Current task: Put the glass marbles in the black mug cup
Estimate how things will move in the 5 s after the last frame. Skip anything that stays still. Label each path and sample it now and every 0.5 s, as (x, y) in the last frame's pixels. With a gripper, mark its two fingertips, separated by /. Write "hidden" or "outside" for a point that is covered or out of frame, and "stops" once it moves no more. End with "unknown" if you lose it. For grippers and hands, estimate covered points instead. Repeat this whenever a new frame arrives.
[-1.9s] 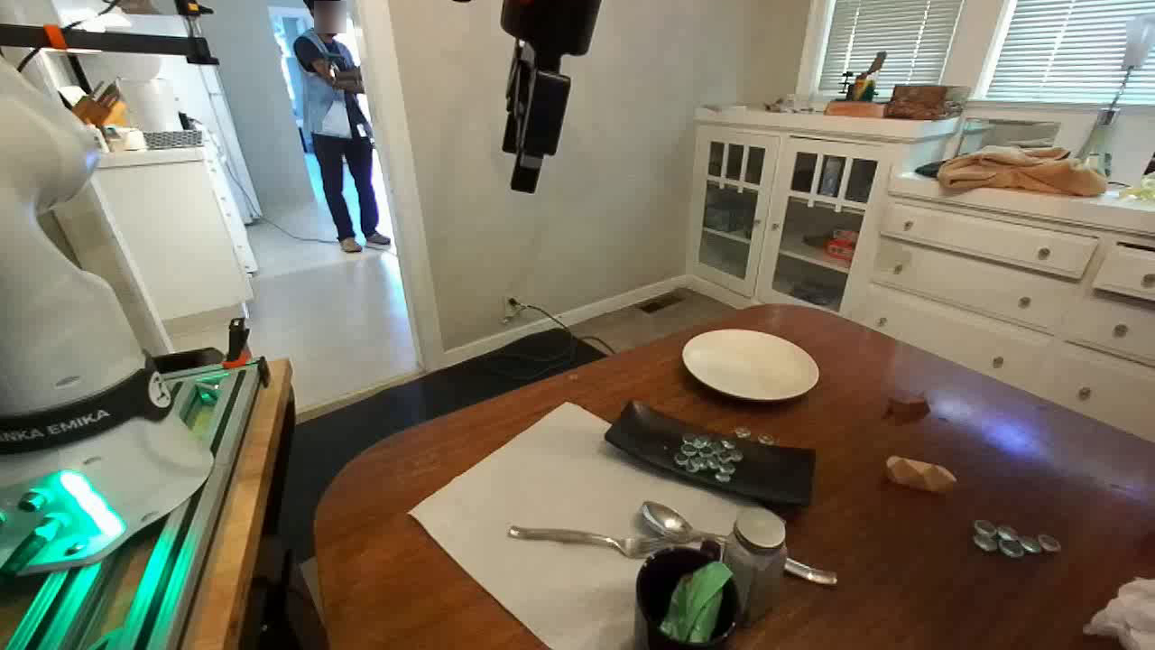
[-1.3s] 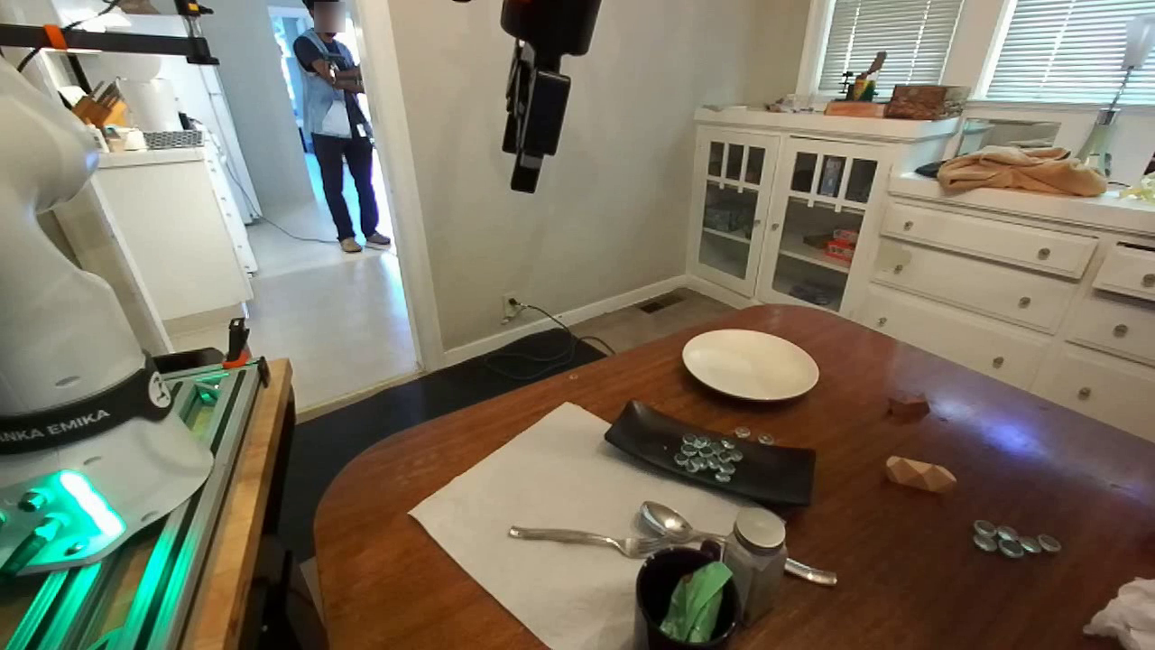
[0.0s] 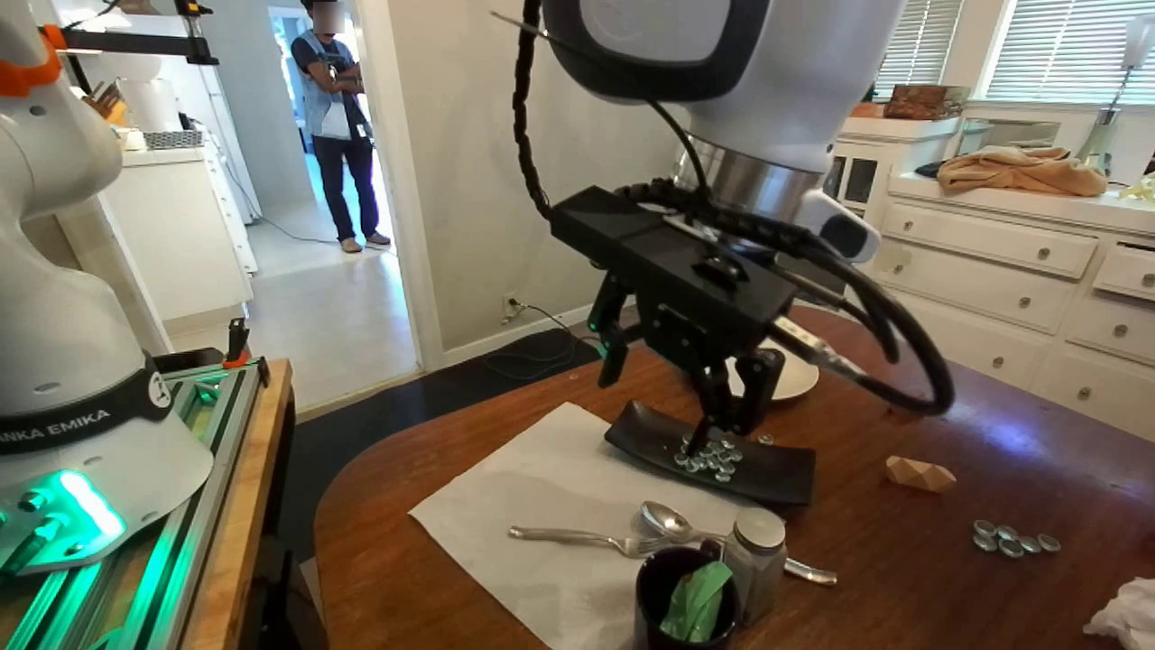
crumpled green wrapper: (695, 605) (695, 605) (695, 605) (695, 605) (695, 605) (695, 604) (695, 601) (685, 594) (675, 588) (729, 570) (824, 544)
black mug: (686, 605) (686, 605) (686, 605) (686, 605) (686, 605) (686, 605) (686, 603) (676, 597) (666, 591) (669, 589) (680, 589)
gripper: (690, 450)/(609, 388) (725, 546)/(632, 468) (702, 609)/(621, 520) (720, 626)/(639, 527) (715, 606)/(638, 514) (707, 621)/(640, 537) (706, 620)/(653, 550) (716, 606)/(663, 533) (684, 602)/(659, 559) (669, 583)/(667, 579) (719, 534)/(718, 532)

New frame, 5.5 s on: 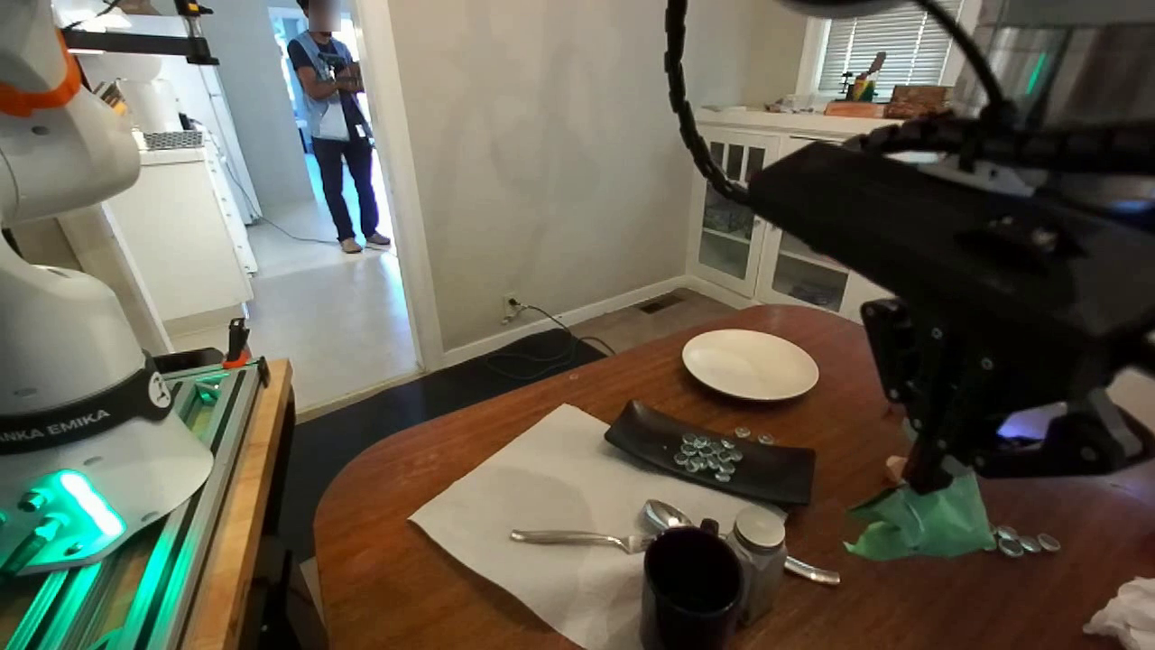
crumpled green wrapper: (926, 516) (934, 556) (943, 595) (949, 627) stops
gripper: (923, 487)/(920, 485) (929, 549)/(928, 547) (939, 587)/(927, 571) (1053, 607)/(967, 528) (975, 524)/(871, 436) (958, 511)/(858, 429) (909, 479)/(827, 412) (863, 470)/(794, 414) (839, 475)/(776, 426) (854, 489)/(787, 444) (843, 491)/(778, 448)

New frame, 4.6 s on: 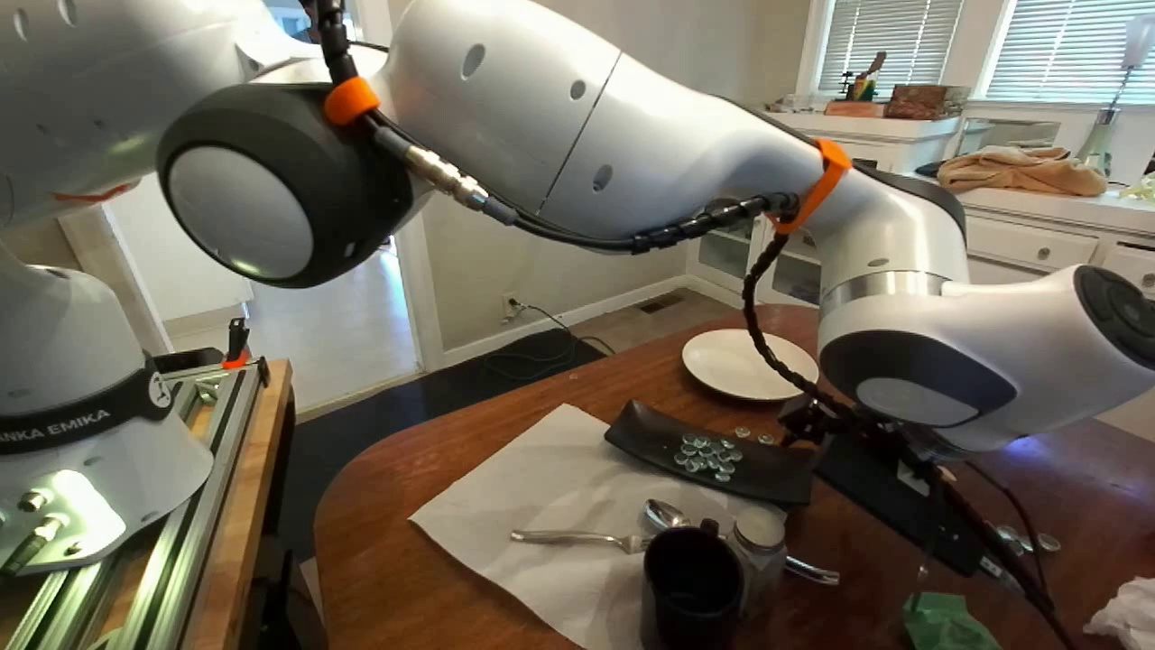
curved black tray: (711, 459) (711, 459) (711, 459) (703, 454) (689, 446) (680, 439) (680, 435) (680, 430) (738, 419) (806, 416) (830, 426)
pile of glass marbles: (707, 457) (707, 457) (707, 457) (699, 453) (685, 446) (674, 439) (673, 435) (672, 430) (729, 417) (794, 412) (819, 419)
gripper: (852, 489)/(786, 445) (840, 493)/(776, 450) (810, 500)/(751, 452) (790, 495)/(742, 449) (769, 482)/(753, 466) (757, 464)/(752, 459) (733, 461)/(730, 456) (751, 468)/(749, 462) (825, 459)/(822, 453) (915, 467)/(910, 459) (951, 483)/(946, 474)

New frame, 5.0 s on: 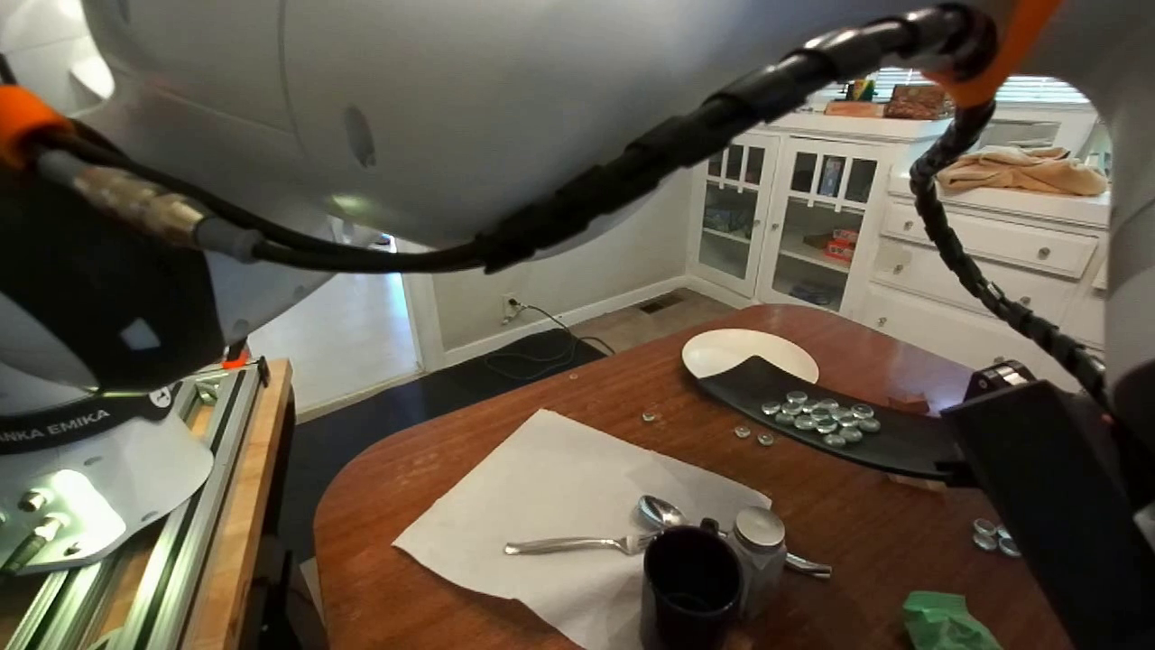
curved black tray: (830, 426) (832, 435) (828, 457) (801, 454) (773, 450) (743, 451) (702, 466) (679, 457) (675, 459) (699, 493) (704, 500)
pile of glass marbles: (819, 419) (815, 429) (803, 444) (773, 442) (743, 440) (710, 443) (670, 463) (648, 457) (643, 459) (658, 495) (653, 500)
gripper: (951, 483)/(946, 474) (951, 494)/(946, 485) (956, 521)/(950, 512) (958, 525)/(952, 515) (914, 510)/(908, 501) (852, 506)/(847, 498) (816, 509)/(811, 502) (794, 488)/(789, 481) (793, 488)/(787, 482) (821, 523)/(815, 517) (827, 529)/(821, 523)

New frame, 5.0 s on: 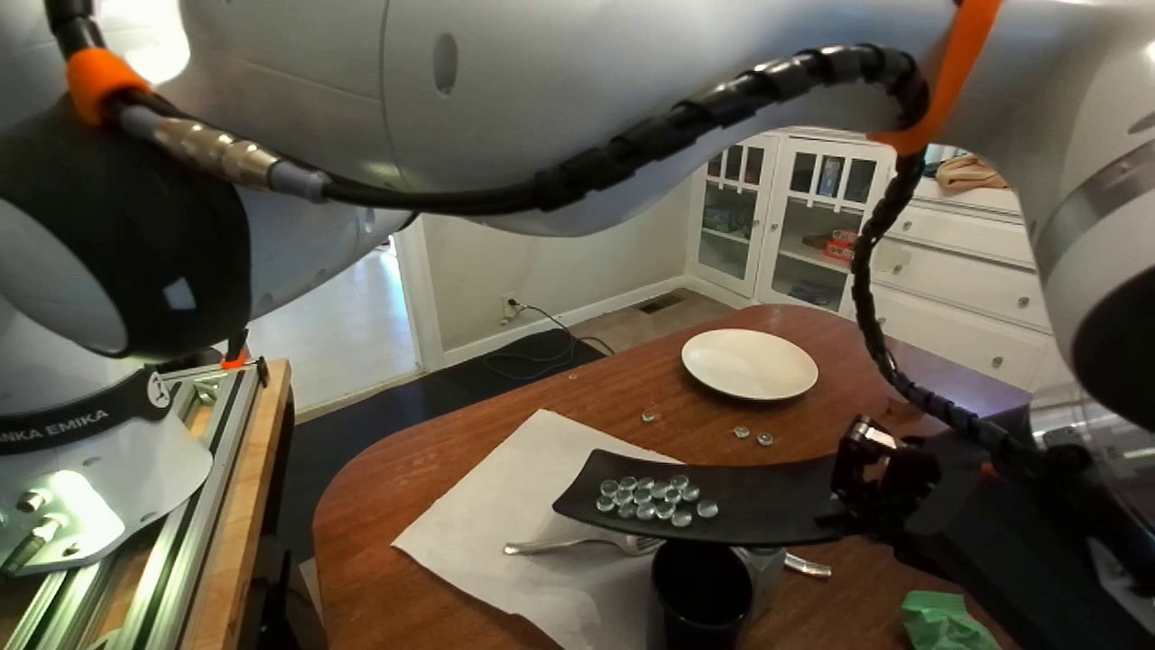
crumpled green wrapper: (949, 627) (949, 627) (949, 627) (947, 627) (919, 628) (892, 626) (866, 624) (740, 614) (653, 605) stops
curved black tray: (704, 500) (687, 473) (707, 495) (746, 529) (754, 552) (741, 548) (727, 543) (613, 546) (526, 541) (519, 524) (503, 524)
pile of glass marbles: (653, 500) (638, 469) (653, 484) (677, 507) (680, 527) (666, 523) (652, 520) (536, 530) (450, 531) (445, 516) (414, 527)
black mug: (700, 596) (700, 596) (700, 596) (699, 596) (677, 601) (655, 603) (633, 604) (509, 618) (420, 626) stops
white paper towel: (572, 533) (572, 533) (572, 533) (571, 533) (547, 538) (523, 542) (500, 546) (345, 566) (231, 578) stops
silver fork: (587, 543) (587, 543) (587, 543) (585, 544) (561, 549) (539, 552) (518, 555) (375, 587) (272, 611) stops
gripper: (827, 529)/(821, 523) (801, 508)/(796, 501) (832, 542)/(826, 533) (885, 592)/(878, 582) (929, 627)/(920, 615) (944, 631)/(935, 619) (947, 617)/(938, 605) (1001, 633)/(990, 619) (1006, 624)/(996, 611) (991, 595)/(982, 583) (963, 566)/(953, 556)

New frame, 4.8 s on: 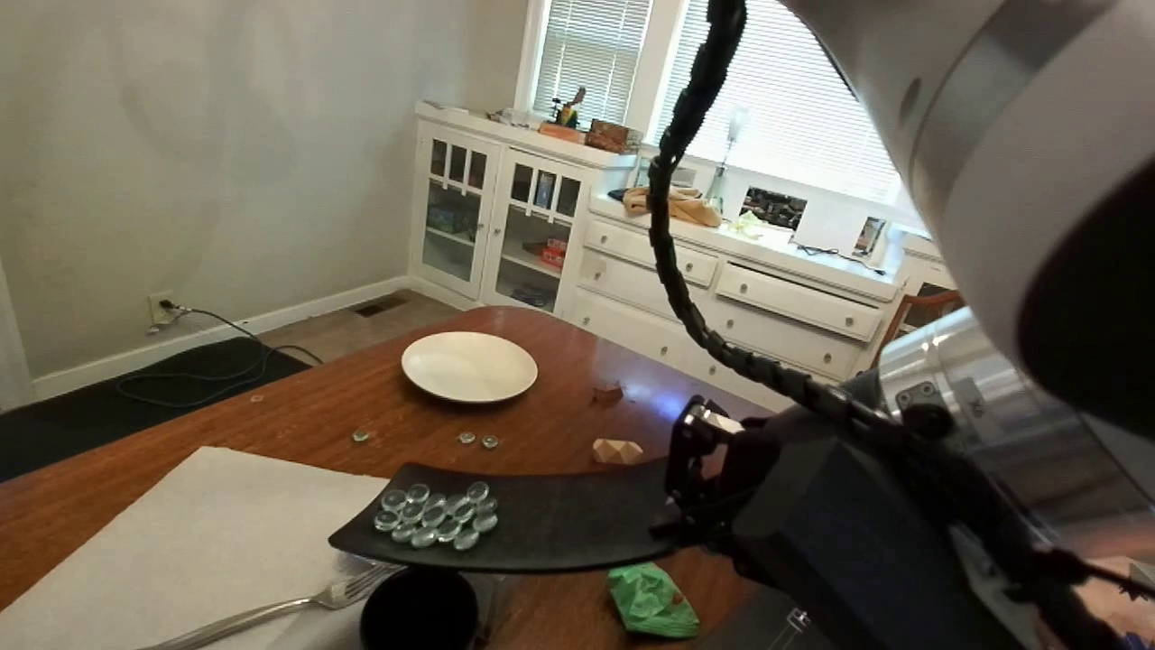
curved black tray: (512, 518) (490, 533) (494, 537) (506, 545) (532, 556) (560, 567) (578, 575) (598, 577) (622, 576) (638, 563) (660, 534)
pile of glass marbles: (437, 515) (380, 545) (377, 554) (389, 560) (416, 565) (441, 572) (458, 578) (470, 583) (481, 589) (493, 583) (509, 560)
gripper: (979, 581)/(969, 570) (951, 557)/(940, 548) (975, 562)/(964, 552) (972, 571)/(961, 561) (1016, 610)/(1004, 598) (1064, 633)/(1050, 621) outside/(1081, 648) outside outside outside outside

